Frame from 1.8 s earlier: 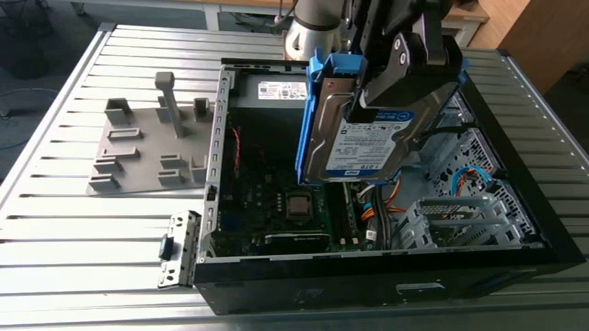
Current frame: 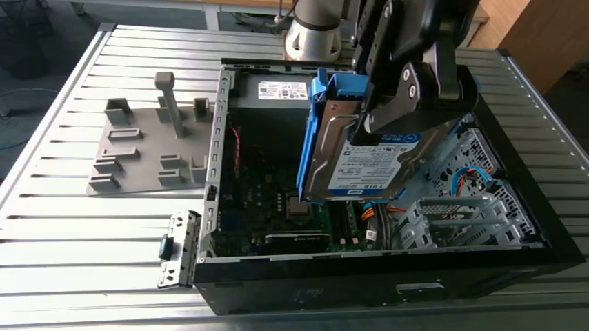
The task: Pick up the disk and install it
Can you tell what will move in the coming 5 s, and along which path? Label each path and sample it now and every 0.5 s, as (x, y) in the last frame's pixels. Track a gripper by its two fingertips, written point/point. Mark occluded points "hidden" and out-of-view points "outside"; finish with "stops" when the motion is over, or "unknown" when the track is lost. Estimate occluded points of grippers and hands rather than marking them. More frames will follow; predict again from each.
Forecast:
hard disk in blue caddy: (373, 142) (376, 142) (379, 142) (384, 143) (392, 143) (400, 143) (409, 143) (416, 144) (423, 144) (431, 144) (437, 145)
gripper: (356, 114)/(361, 139) (356, 114)/(361, 140) (359, 114)/(364, 140) (367, 114)/(373, 140) (375, 115)/(381, 140) (383, 115)/(389, 141) (390, 115)/(397, 141) (397, 116)/(404, 142) (403, 117)/(411, 142) (410, 117)/(418, 143) (416, 118)/(425, 143)

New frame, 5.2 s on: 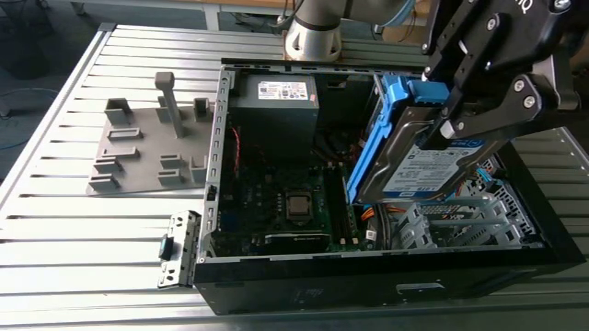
hard disk in blue caddy: (439, 145) (445, 146) (451, 146) (457, 147) (464, 147) (472, 148) (479, 149) (484, 149) (490, 150) (495, 151) (501, 151)
gripper: (419, 118)/(427, 143) (425, 118)/(434, 144) (430, 119)/(440, 145) (436, 120)/(445, 145) (442, 121)/(452, 146) (449, 122)/(460, 147) (457, 122)/(467, 148) (462, 123)/(473, 148) (467, 124)/(478, 149) (472, 124)/(483, 149) (478, 125)/(490, 150)

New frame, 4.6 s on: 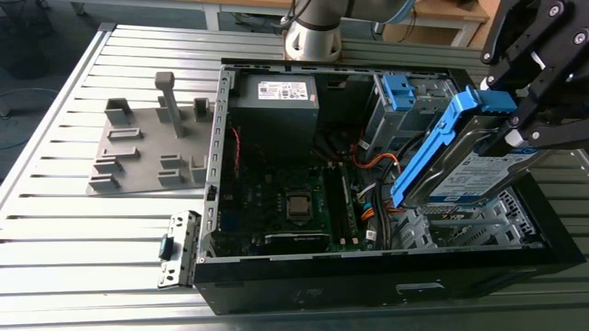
hard disk in blue caddy: (496, 151) (502, 151) (509, 152) (518, 153) (526, 154) (531, 157) (531, 161) (528, 165) (527, 168) stops
gripper: (473, 124)/(485, 150) (479, 125)/(491, 150) (487, 125)/(500, 151) (496, 126)/(509, 152) (505, 128)/(519, 153) (511, 130)/(524, 155) (512, 135)/(524, 160) (511, 140)/(523, 164) (508, 144)/(520, 168) stops

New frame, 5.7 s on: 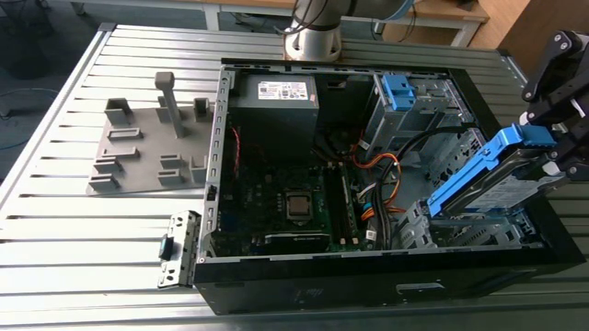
hard disk in blue caddy: (527, 173) (527, 173) (527, 173) (525, 174) (521, 175) (515, 176) (513, 177) (510, 178) stops
gripper: (510, 149)/(521, 172) (511, 149)/(522, 172) (510, 149)/(521, 173) (508, 150)/(519, 173) (505, 152)/(516, 175) (499, 152)/(509, 175) (499, 152)/(509, 175) (495, 155)/(506, 178) stops

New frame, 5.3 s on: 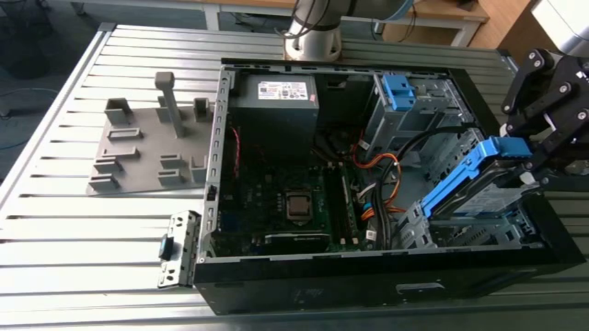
hard disk in blue caddy: (508, 180) (507, 181) (506, 181) (505, 182) (504, 182) (504, 183) (502, 183) (499, 185) (497, 186) stops
gripper: (492, 159)/(502, 182) (492, 159)/(501, 182) (491, 160)/(501, 183) (490, 160)/(500, 183) (490, 161)/(499, 184) (488, 162)/(498, 185) (487, 163)/(496, 186) (485, 165)/(495, 188) (484, 167)/(493, 189) stops

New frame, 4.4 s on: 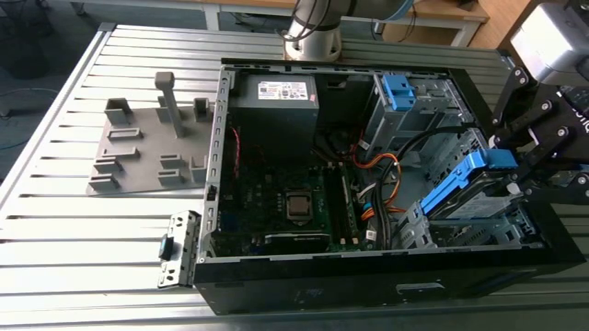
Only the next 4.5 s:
hard disk in blue caddy: (496, 187) (495, 187) (494, 188) (472, 204) (456, 215) (452, 219) stops
gripper: (482, 168)/(491, 191) (481, 169)/(490, 192) (481, 169)/(490, 192) (481, 169)/(490, 192) (480, 166)/(491, 195) (480, 167)/(491, 195) (482, 174)/(488, 188) (485, 181)/(485, 181) stops

